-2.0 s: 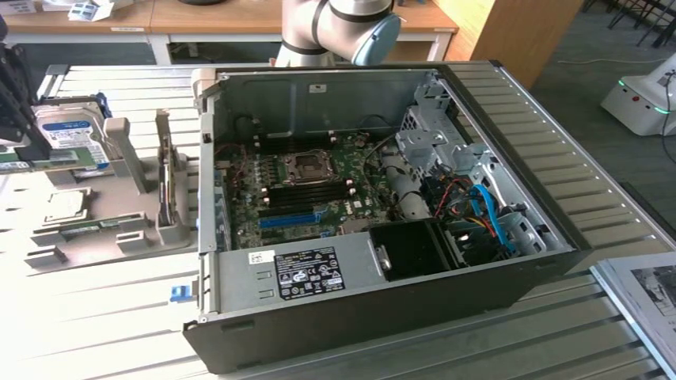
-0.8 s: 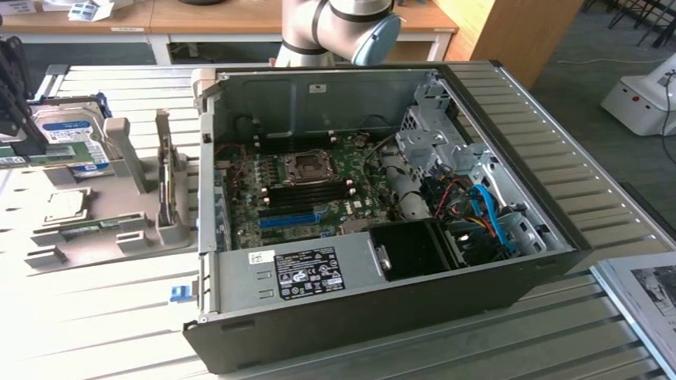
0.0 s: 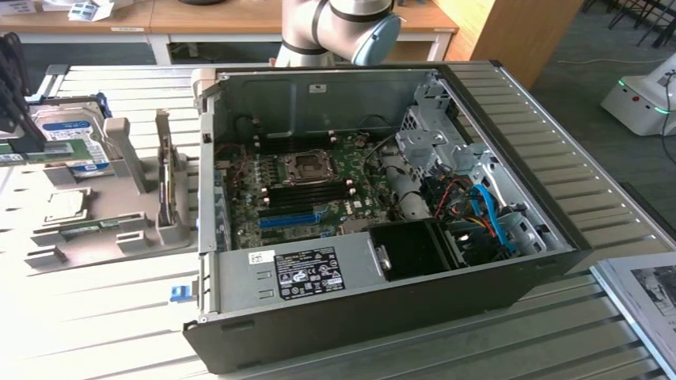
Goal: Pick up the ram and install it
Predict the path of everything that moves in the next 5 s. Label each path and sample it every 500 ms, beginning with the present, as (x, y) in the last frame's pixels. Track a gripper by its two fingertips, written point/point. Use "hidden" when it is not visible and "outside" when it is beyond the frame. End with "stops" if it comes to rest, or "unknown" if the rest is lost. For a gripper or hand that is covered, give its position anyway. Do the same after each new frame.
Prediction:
green RAM stick: (18, 153) (17, 152) (19, 152) (24, 152) (29, 152) (34, 152) (43, 151) (51, 151) (60, 150) (68, 150) (77, 149)
black robot gripper: (31, 152)/(32, 147) (30, 151)/(31, 146) (32, 151)/(33, 146) (36, 150)/(38, 145) (41, 150)/(43, 145) (47, 150)/(48, 145) (57, 149)/(58, 144) (67, 149)/(68, 144) (76, 148)/(77, 143) (86, 148)/(87, 143) (95, 147)/(96, 142)

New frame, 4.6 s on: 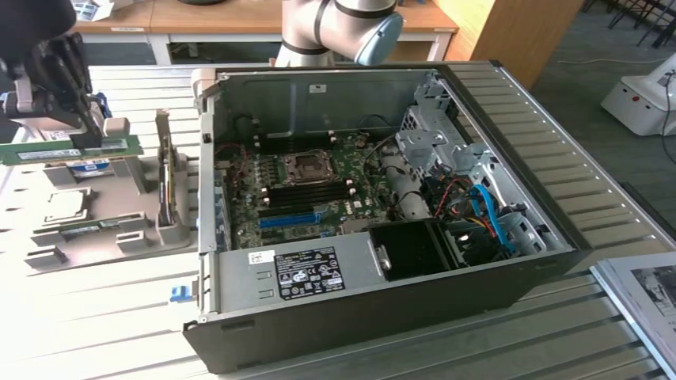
green RAM stick: (70, 150) (78, 149) (87, 149) (95, 148) (104, 148) (114, 147) (125, 146) (136, 146) (148, 145) (161, 144) (173, 142)
black robot gripper: (88, 148)/(89, 142) (97, 147)/(98, 142) (106, 146)/(107, 141) (116, 146)/(117, 140) (125, 145)/(126, 139) (135, 144)/(136, 139) (146, 143)/(147, 138) (156, 143)/(157, 137) (169, 142)/(170, 137) (182, 141)/(183, 136) (194, 140)/(195, 135)

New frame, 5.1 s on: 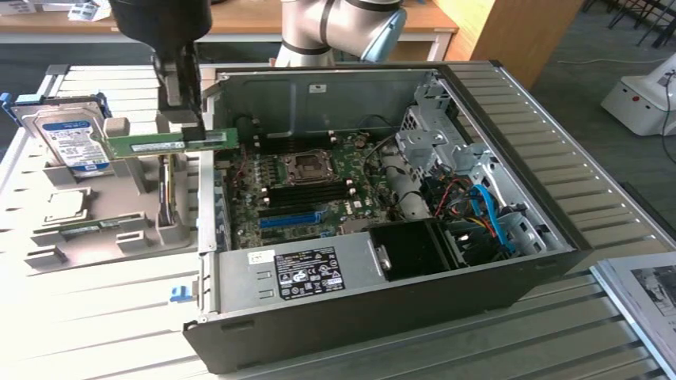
green RAM stick: (173, 142) (186, 142) (200, 141) (213, 140) (226, 139) (240, 138) (252, 137) (264, 137) (274, 136) (285, 136) (297, 135)
black robot gripper: (194, 140)/(195, 135) (207, 140)/(208, 134) (220, 138)/(221, 133) (233, 137)/(234, 132) (247, 137)/(248, 131) (260, 136)/(260, 130) (272, 134)/(272, 129) (284, 134)/(284, 128) (295, 133)/(295, 128) (307, 132)/(307, 127) (319, 132)/(319, 126)

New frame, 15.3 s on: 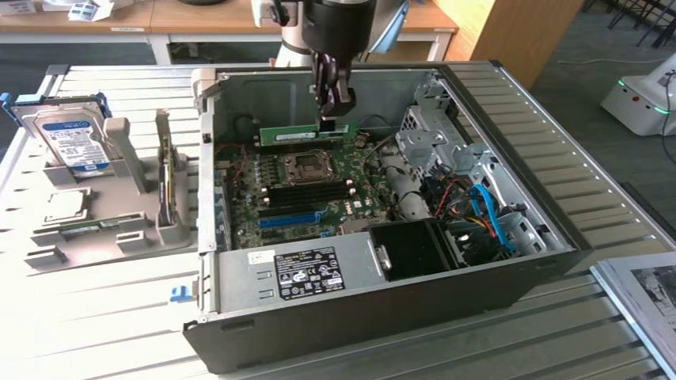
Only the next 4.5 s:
green RAM stick: (307, 134) (307, 137) (307, 141) (307, 144) (307, 147) (306, 150) (306, 153) (305, 157) stops
black robot gripper: (327, 131)/(327, 126) (327, 135)/(327, 129) (327, 138)/(327, 133) (326, 142)/(326, 136) (326, 145)/(326, 139) (325, 148)/(325, 143) (324, 150)/(324, 146) (324, 153)/(324, 149) stops

